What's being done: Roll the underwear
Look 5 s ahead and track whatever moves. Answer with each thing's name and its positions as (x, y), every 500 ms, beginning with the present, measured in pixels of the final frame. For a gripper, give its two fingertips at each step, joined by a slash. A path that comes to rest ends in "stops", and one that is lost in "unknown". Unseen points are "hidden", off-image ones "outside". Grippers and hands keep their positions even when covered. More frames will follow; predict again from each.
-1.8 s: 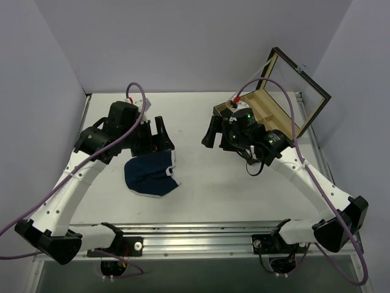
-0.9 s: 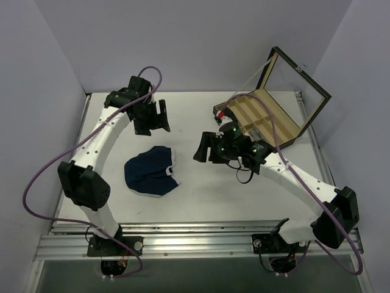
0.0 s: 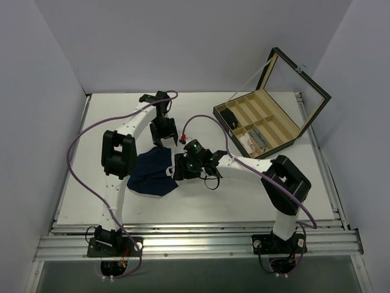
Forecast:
navy underwear with white trim: (152, 173) (152, 173) (157, 170) (169, 158) (183, 144) (174, 157) (163, 179) (167, 179) (177, 171) stops
left gripper: (163, 148)/(177, 146) (168, 150)/(172, 151) (162, 142)/(165, 142) (160, 132)/(162, 131) (158, 121)/(161, 120) (148, 136)/(151, 134) (138, 152)/(141, 150) (151, 150)/(154, 148) (160, 141)/(167, 134) (161, 155)/(173, 150) (159, 150)/(169, 146)
right gripper: (174, 179)/(183, 179) (175, 182)/(179, 182) (185, 174)/(187, 175) (196, 166)/(199, 168) (209, 159)/(211, 160) (199, 169)/(202, 171) (193, 184)/(195, 186) (202, 180)/(204, 183) (211, 176)/(216, 178) (207, 169)/(216, 172) (201, 185)/(207, 187)

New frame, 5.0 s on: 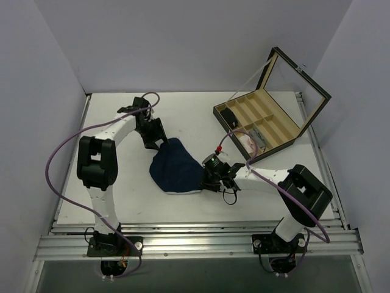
navy underwear with white trim: (179, 169) (185, 167) (190, 167) (192, 167) (193, 167) (193, 167) (193, 167) (199, 167) (202, 167) (203, 166) (199, 166)
left gripper: (158, 150)/(169, 145) (158, 146)/(168, 142) (163, 149)/(166, 147) (162, 153)/(167, 150) (162, 154)/(166, 152) (162, 153)/(166, 151) (163, 147)/(169, 145) (166, 148)/(172, 145) (169, 150)/(173, 148) (172, 153)/(174, 151) (173, 154)/(175, 152)
right gripper: (200, 186)/(207, 188) (216, 177)/(219, 179) (222, 175)/(225, 177) (225, 175)/(228, 176) (226, 174)/(229, 175) (225, 173)/(230, 174) (225, 171)/(230, 172) (233, 169)/(236, 171) (235, 167)/(237, 168) (234, 163)/(236, 164) (220, 158)/(222, 159)

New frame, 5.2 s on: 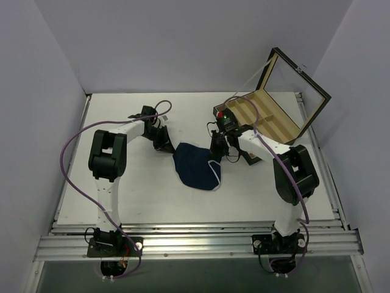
navy underwear with white trim: (197, 166) (195, 165) (192, 165) (191, 165) (191, 165) (191, 166) (189, 171) (189, 169) (189, 169) (194, 168) (194, 168)
left gripper: (174, 154)/(175, 152) (174, 154)/(175, 152) (174, 154)/(176, 152) (170, 152)/(173, 150) (167, 150)/(172, 148) (181, 145)/(185, 143) (180, 151)/(184, 149) (174, 146)/(181, 144) (170, 159)/(174, 156) (170, 167)/(175, 162) (146, 156)/(153, 150)
right gripper: (211, 158)/(213, 159) (199, 150)/(202, 151) (186, 150)/(188, 151) (176, 152)/(181, 153) (178, 155)/(186, 157) (192, 170)/(199, 172) (190, 185)/(195, 186) (193, 183)/(198, 183) (198, 190)/(202, 192) (210, 181)/(214, 182) (172, 171)/(178, 172)

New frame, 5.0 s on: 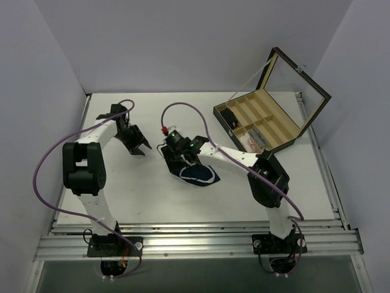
navy underwear with white trim: (194, 168) (194, 168) (194, 168) (195, 168) (198, 168) (205, 166) (211, 163) (215, 161) (218, 161) (216, 164) (203, 175)
left gripper: (145, 155)/(152, 149) (142, 157)/(149, 151) (143, 159)/(150, 153) (148, 159)/(154, 154) (153, 159)/(159, 153) (159, 154)/(166, 149) (167, 153)/(174, 148) (173, 151)/(180, 146) (180, 148)/(187, 144) (188, 142)/(196, 139) (181, 147)/(190, 144)
right gripper: (170, 171)/(175, 172) (168, 180)/(172, 179) (169, 180)/(173, 179) (177, 172)/(181, 171) (186, 165)/(189, 164) (195, 161)/(198, 161) (208, 157)/(211, 157) (219, 157)/(222, 158) (223, 156)/(227, 158) (221, 161)/(226, 162) (207, 172)/(212, 172)

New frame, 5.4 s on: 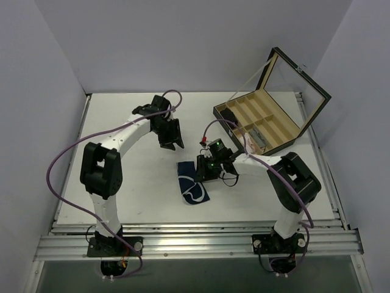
left gripper: (175, 150)/(184, 148) (179, 160)/(187, 159) (182, 161)/(191, 161) (178, 161)/(188, 160) (182, 163)/(193, 162) (185, 163)/(190, 162) (183, 161)/(186, 160) (186, 161)/(188, 161) stops
right gripper: (194, 181)/(200, 181) (197, 177)/(204, 177) (202, 188)/(208, 188) (202, 189)/(208, 189) (201, 190)/(207, 191) (201, 191)/(207, 192) (198, 191)/(205, 192) (192, 182)/(200, 183) (182, 188)/(190, 189) (184, 194)/(191, 194) (189, 202)/(194, 202)

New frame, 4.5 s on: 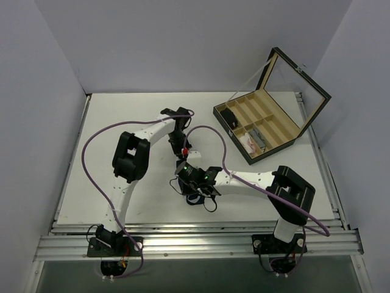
navy underwear with white trim: (190, 183) (191, 183) (190, 180) (189, 176) (191, 176) (201, 177) (202, 177) (203, 181) (214, 181) stops
left gripper: (185, 161)/(188, 161) (186, 162)/(189, 161) (181, 159)/(191, 156) (174, 147)/(185, 143) (173, 144)/(182, 141) (179, 138)/(186, 136) (183, 156)/(188, 154) (173, 169)/(178, 169) (174, 167)/(183, 166) (183, 174)/(192, 174) (182, 185)/(190, 184)
right gripper: (184, 194)/(191, 195) (189, 202)/(194, 202) (194, 200)/(198, 200) (191, 195)/(196, 195) (194, 192)/(199, 191) (206, 182)/(213, 183) (199, 193)/(206, 194) (216, 190)/(221, 191) (226, 177)/(232, 179) (221, 168)/(230, 170) (222, 171)/(231, 173)

